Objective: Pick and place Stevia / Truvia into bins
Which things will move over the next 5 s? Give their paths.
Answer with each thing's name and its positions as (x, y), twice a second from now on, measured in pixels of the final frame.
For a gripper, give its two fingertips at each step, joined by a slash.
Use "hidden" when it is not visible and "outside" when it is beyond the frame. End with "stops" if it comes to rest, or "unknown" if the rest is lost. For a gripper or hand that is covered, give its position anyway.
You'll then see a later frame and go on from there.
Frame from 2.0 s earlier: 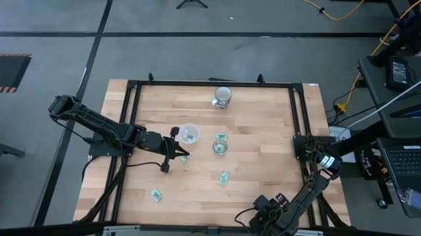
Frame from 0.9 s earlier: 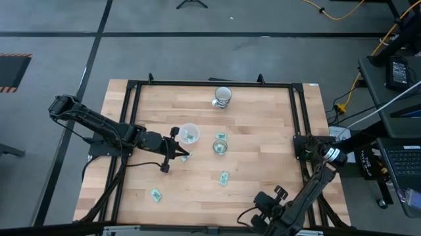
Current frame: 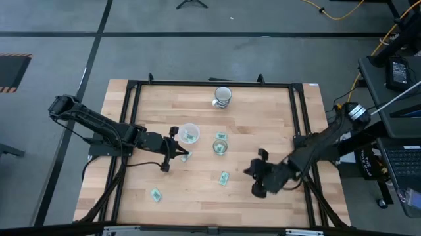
robot's right gripper: (244, 173)/(244, 173) (232, 162)/(232, 162) (222, 152)/(222, 152) (218, 146)/(218, 146) (217, 149)/(217, 149) (219, 148)/(219, 148) (218, 149)/(218, 146) (218, 144)/(218, 141) (222, 132)/(223, 129) (223, 129)/(223, 125) (223, 129)/(223, 122)

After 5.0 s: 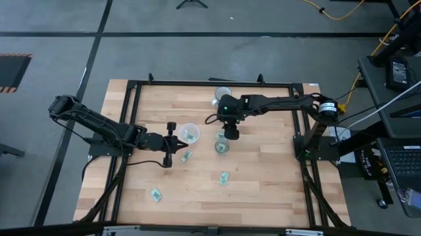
green sweetener packet: (221, 136) (221, 136) (221, 136) (221, 136) (221, 136) (222, 136) (223, 135) (224, 132) (224, 128) hidden hidden
robot's right gripper: (223, 129)/(223, 122) (225, 134)/(224, 127) (226, 138)/(225, 132) (224, 140)/(222, 134) (226, 140)/(224, 134) (225, 140)/(224, 135) (226, 135)/(226, 134) (225, 132)/(225, 132) (224, 128)/(224, 128) (223, 140)/(223, 140) (219, 142)/(219, 142)

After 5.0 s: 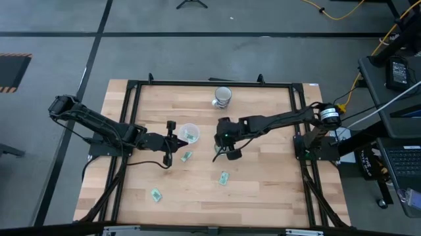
robot's left gripper: (188, 143)/(188, 143) (188, 143)/(188, 143) (188, 143)/(188, 143) (188, 143)/(188, 143) (190, 140)/(190, 142) (192, 141)/(193, 149) (188, 150)/(190, 158) (183, 152)/(187, 159) (184, 154)/(187, 160) (185, 161)/(186, 162) (185, 163)/(185, 163)
robot's right gripper: (219, 142)/(219, 142) (221, 143)/(221, 143) (221, 144)/(221, 143) (222, 145)/(221, 142) (225, 138)/(225, 138) (230, 145)/(230, 144) (230, 143)/(230, 142) stops

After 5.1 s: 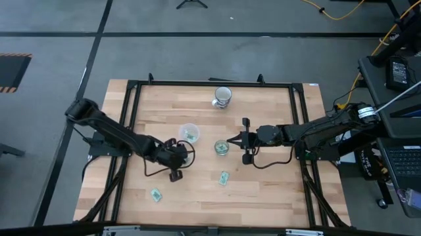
green sweetener packet: (186, 159) (187, 158) (189, 159) (189, 156) (190, 140) (188, 131) (186, 131) hidden hidden (191, 136) (190, 136)
robot's left gripper: (185, 162)/(185, 163) (186, 159)/(186, 159) (189, 160)/(189, 160) (189, 158)/(189, 158) (190, 141)/(190, 141) (189, 135)/(189, 135) (186, 132)/(186, 132) (187, 135)/(187, 135) (189, 135)/(189, 135) (188, 133)/(190, 137) (177, 151)/(177, 153)

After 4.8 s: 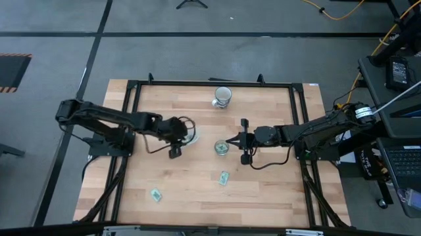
robot's left gripper: (186, 140)/(186, 144) (169, 167)/(169, 167) (158, 185)/(158, 185) (158, 204)/(158, 204) (157, 204)/(157, 205) (160, 199)/(161, 205) (158, 197)/(160, 206) (156, 197)/(159, 205) (158, 194)/(160, 201) (157, 196)/(159, 200) (156, 197)/(156, 197)
robot's right gripper: (226, 142)/(226, 141) (227, 143)/(226, 142) (228, 144)/(228, 143) (227, 144)/(227, 143) (228, 144)/(228, 143) (228, 144)/(228, 143) (226, 148)/(226, 147) (224, 152)/(224, 152) stops

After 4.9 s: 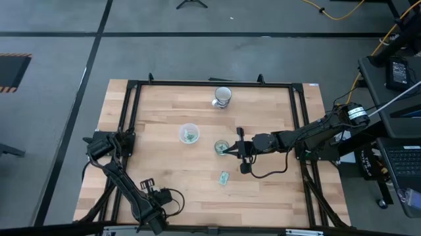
green sweetener packet: (156, 193) (160, 191) (172, 186) (178, 188) (179, 185) (179, 167) (181, 148) (187, 134) (190, 129) (191, 131) (191, 133)
robot's left gripper: (155, 197)/(155, 197) (161, 197)/(161, 197) (169, 190)/(169, 190) (177, 192)/(177, 192) (176, 190)/(176, 190) (175, 171)/(175, 171) (179, 151)/(179, 151) (188, 138)/(188, 138) (191, 135)/(191, 135) (188, 137)/(188, 137) (186, 137)/(186, 137)

